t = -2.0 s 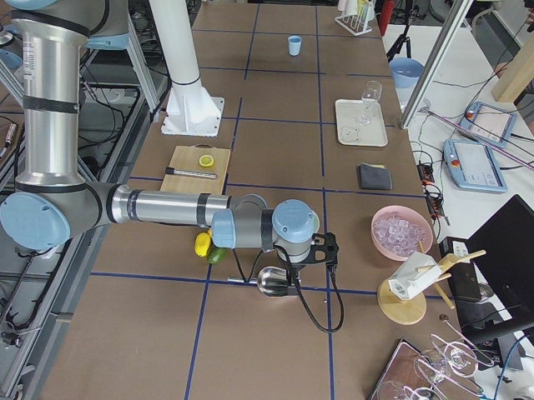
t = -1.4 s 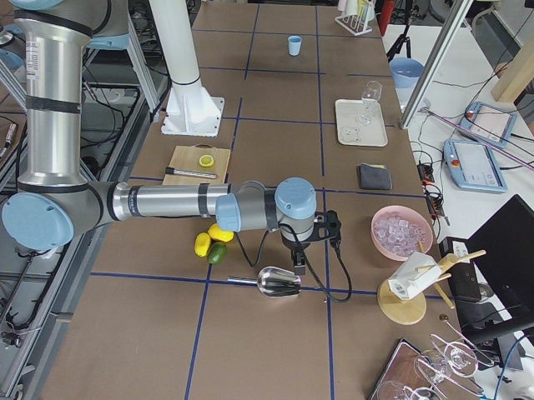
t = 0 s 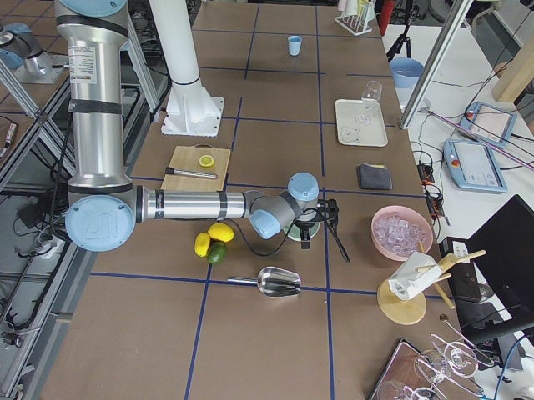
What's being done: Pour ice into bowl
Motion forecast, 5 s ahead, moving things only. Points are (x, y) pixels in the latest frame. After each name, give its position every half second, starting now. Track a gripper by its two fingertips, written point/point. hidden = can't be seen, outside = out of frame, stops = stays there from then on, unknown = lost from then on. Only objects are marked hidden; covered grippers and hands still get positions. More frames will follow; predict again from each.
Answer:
pale green bowl: (302, 226) (302, 226) (305, 212) (307, 196) (307, 167) (305, 129) (302, 98) (295, 91) (290, 89) (285, 87) (283, 85)
robot's left gripper: outside/(299, 1) outside/(299, 1) outside/(299, 1) outside/(299, 0) outside/(293, 2) (292, 9)/(290, 18) (284, 25)/(284, 33) (282, 33)/(282, 41) (287, 37)/(288, 45) (291, 42)/(292, 50) (292, 43)/(293, 52)
robot's right gripper: (305, 221)/(305, 244) (301, 227)/(302, 248) (299, 237)/(299, 240) (303, 216)/(303, 217) (311, 174)/(311, 175) (308, 129)/(308, 130) (297, 107)/(297, 108) (291, 101)/(290, 102) (285, 99)/(285, 100) (281, 97)/(281, 98) (281, 93)/(281, 94)

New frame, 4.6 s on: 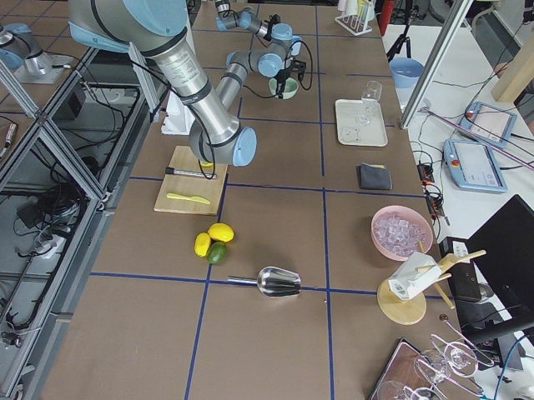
light blue cup: (295, 45) (295, 45) (296, 43) (299, 37) (302, 31) (303, 28) (305, 30) (302, 38) (296, 45) (292, 51) (290, 52)
robot's left gripper: (291, 43)/(292, 51) (292, 42)/(294, 51) (295, 42)/(297, 50) (298, 43)/(299, 50) (305, 28)/(306, 36) (307, 26)/(306, 33) (310, 31)/(309, 39) (312, 32)/(311, 42) (305, 43)/(302, 54) (298, 48)/(294, 60) (296, 45)/(293, 59)
robot's right gripper: (280, 96)/(280, 97) (281, 92)/(281, 93) (278, 93)/(278, 93) (276, 94)/(275, 95) (278, 95)/(278, 96) (281, 92)/(280, 96) (288, 81)/(285, 96) (288, 96)/(284, 112) (285, 105)/(283, 122) stops

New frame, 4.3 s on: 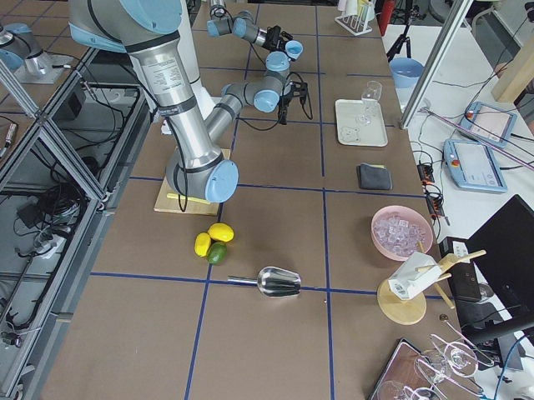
light blue cup: (293, 50) (291, 52) (289, 53) (287, 55) (287, 55) (288, 54) (287, 52) (286, 50) (287, 47) (287, 43) (288, 39)
robot's left gripper: (299, 48)/(295, 60) (297, 45)/(294, 58) (294, 48)/(290, 60) (293, 51)/(289, 61) (293, 52)/(290, 59) (293, 53)/(290, 59) (293, 49)/(291, 56) (292, 50)/(288, 57) (294, 46)/(289, 56) (296, 43)/(290, 55) (295, 37)/(289, 49)
robot's right gripper: (286, 107)/(284, 124) (287, 107)/(284, 124) (287, 107)/(285, 124) (287, 107)/(284, 124) (287, 106)/(284, 123) (287, 106)/(284, 122) (287, 105)/(284, 122) (286, 105)/(283, 121) (286, 101)/(283, 118) (287, 95)/(284, 112) (286, 89)/(283, 105)

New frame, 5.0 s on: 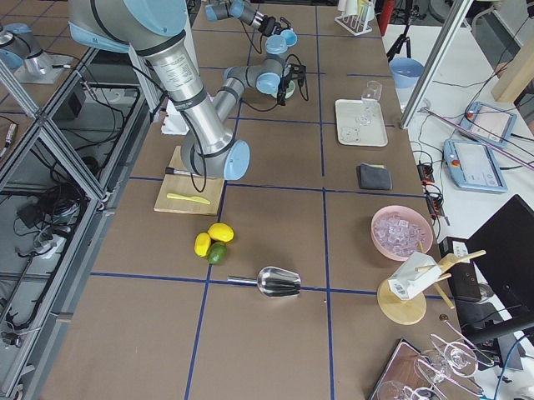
pale green bowl: (281, 88) (281, 88) (281, 88) (281, 87) (284, 81) (287, 86) (291, 96) (292, 108) (291, 123) (289, 137) (285, 160)
light blue cup: (288, 38) (290, 33) (291, 28) (293, 24) (293, 27) (294, 31) (295, 34) (296, 38) (296, 41) stops
robot's left gripper: (295, 36)/(289, 48) (298, 25)/(293, 37) (299, 22)/(295, 34) (299, 22)/(295, 34) (296, 27)/(294, 37) (296, 29)/(295, 38) (297, 36)/(298, 42) (299, 39)/(301, 46) (299, 41)/(300, 48) (297, 40)/(298, 49) (296, 32)/(297, 42)
robot's right gripper: (286, 89)/(283, 105) (284, 84)/(281, 99) (282, 87)/(279, 100) (279, 95)/(278, 100) (280, 92)/(280, 93) (289, 90)/(289, 91) (294, 107)/(294, 108) (291, 125)/(291, 126) (291, 136)/(291, 137) (292, 149)/(292, 150) (288, 168)/(288, 169)

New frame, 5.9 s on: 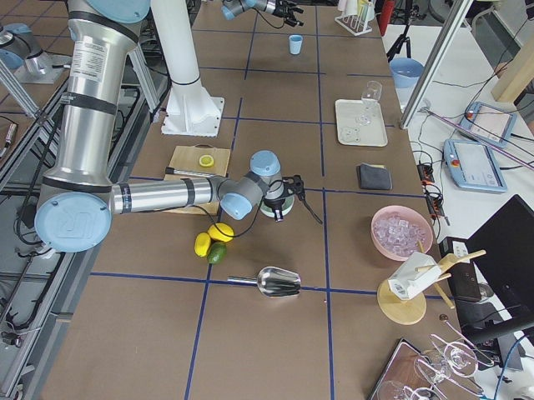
pale green bowl: (276, 202) (278, 217) (279, 228) (279, 228) (279, 228) (279, 228) (279, 228) hidden hidden hidden hidden
robot's left gripper: (303, 13)/(303, 24) (303, 14)/(303, 26) (304, 16)/(302, 28) (308, 9)/(304, 21) (311, 1)/(304, 11) outside outside outside stops
robot's right gripper: (279, 215)/(279, 216) (281, 233)/(282, 237) (283, 225)/(286, 245) (285, 229)/(291, 253) (285, 227)/(293, 253) (282, 229)/(288, 256) (281, 235)/(286, 262) (282, 239)/(285, 268) (281, 244)/(282, 274) stops

